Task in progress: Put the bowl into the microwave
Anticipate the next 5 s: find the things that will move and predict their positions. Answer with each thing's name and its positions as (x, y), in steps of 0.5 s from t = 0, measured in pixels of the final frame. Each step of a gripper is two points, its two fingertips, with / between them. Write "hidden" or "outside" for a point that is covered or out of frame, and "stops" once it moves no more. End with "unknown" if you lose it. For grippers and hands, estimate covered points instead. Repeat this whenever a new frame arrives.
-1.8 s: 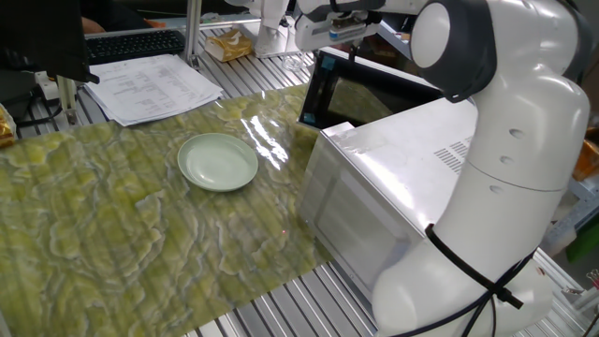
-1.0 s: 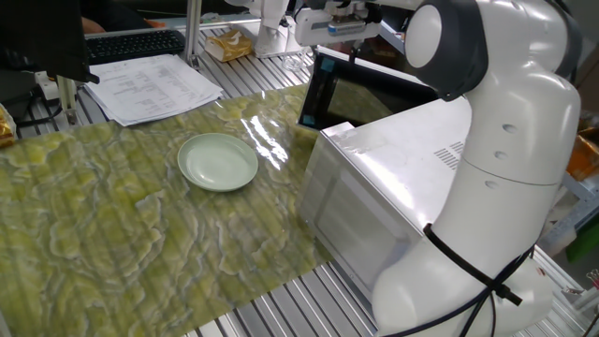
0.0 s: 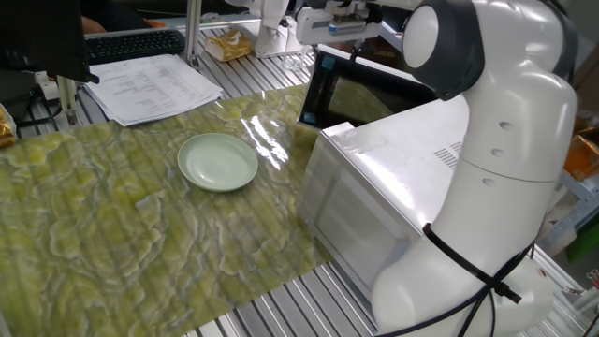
gripper: (351, 67)/(321, 72) (354, 63)/(326, 69) (360, 56)/(333, 64) (360, 61)/(332, 67) (350, 70)/(320, 75) (343, 79)/(311, 82) (328, 95)/(295, 94) stops

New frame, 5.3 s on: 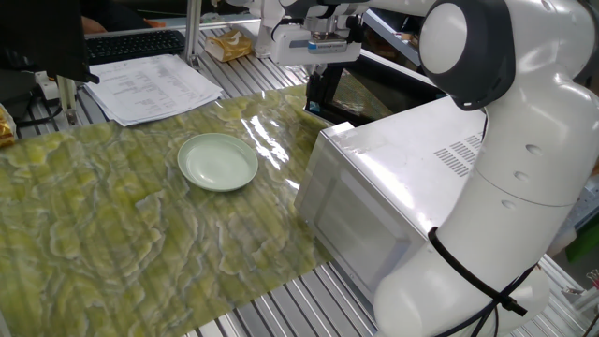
gripper: (327, 97)/(294, 97) (310, 97)/(310, 97) (301, 100)/(301, 100) (280, 115)/(280, 115) (266, 126)/(266, 126) (254, 132)/(254, 132) (253, 134)/(253, 134) (254, 134)/(254, 134) (239, 138)/(239, 138) (219, 145)/(219, 145) (197, 153)/(197, 153)

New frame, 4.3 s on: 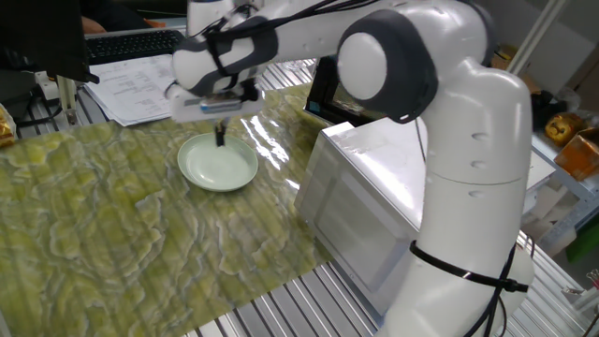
gripper: (224, 144)/(224, 144) (201, 152)/(201, 152) (197, 153)/(197, 153) (197, 153)/(197, 153) (197, 153)/(197, 153) (211, 146)/(176, 153) (201, 156)/(167, 164) (202, 156)/(168, 164) stops

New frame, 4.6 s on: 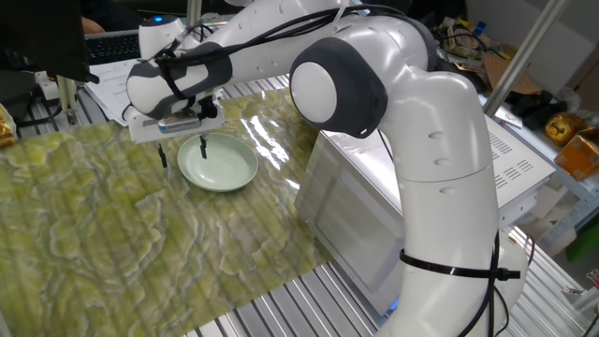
gripper: (202, 157)/(168, 165) (198, 160)/(165, 169) (199, 159)/(165, 168) (199, 159)/(165, 168) (199, 159)/(165, 168) (197, 159)/(167, 168) (181, 163)/(181, 163) (182, 160)/(182, 160) stops

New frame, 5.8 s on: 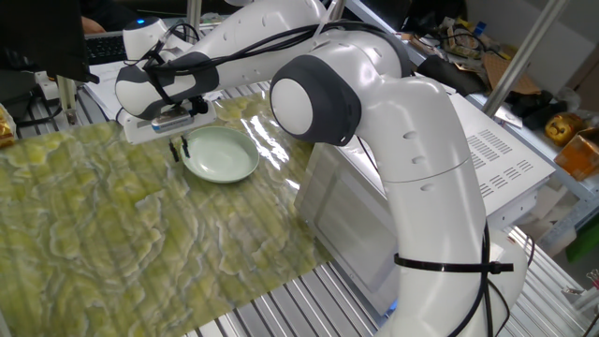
pale green shallow bowl: (220, 154) (220, 154) (220, 154) (220, 154) (220, 154) (220, 154) (221, 154) (221, 151) (223, 149) (228, 143) (236, 137)
gripper: (183, 157)/(183, 157) (183, 157)/(183, 157) (189, 156)/(177, 160) (201, 151)/(169, 162) (202, 151)/(170, 162) (202, 151)/(170, 162) (202, 151)/(170, 162) (202, 151)/(170, 162) (187, 156)/(187, 156) (193, 147)/(193, 147) (202, 140)/(202, 140)

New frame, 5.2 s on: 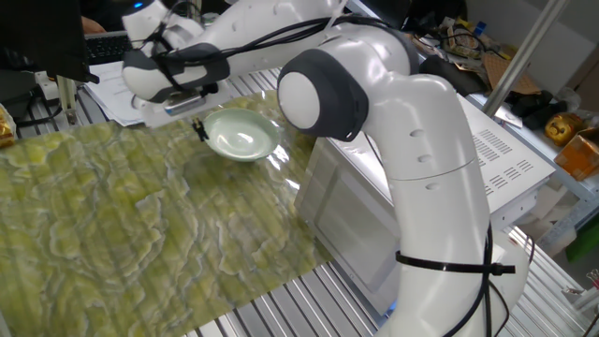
pale green shallow bowl: (240, 135) (260, 133) (274, 130) (283, 128) (288, 129) (297, 126) (314, 124) (323, 126) (331, 129) (337, 131) (341, 132)
gripper: (207, 138)/(207, 138) (220, 134)/(220, 134) (234, 131)/(234, 131) (248, 128)/(248, 128) (248, 129)/(248, 129) (257, 125)/(257, 125) (272, 122)/(272, 122) (286, 122)/(286, 122) (301, 123)/(301, 123) (305, 125)/(305, 125) (311, 126)/(311, 126)

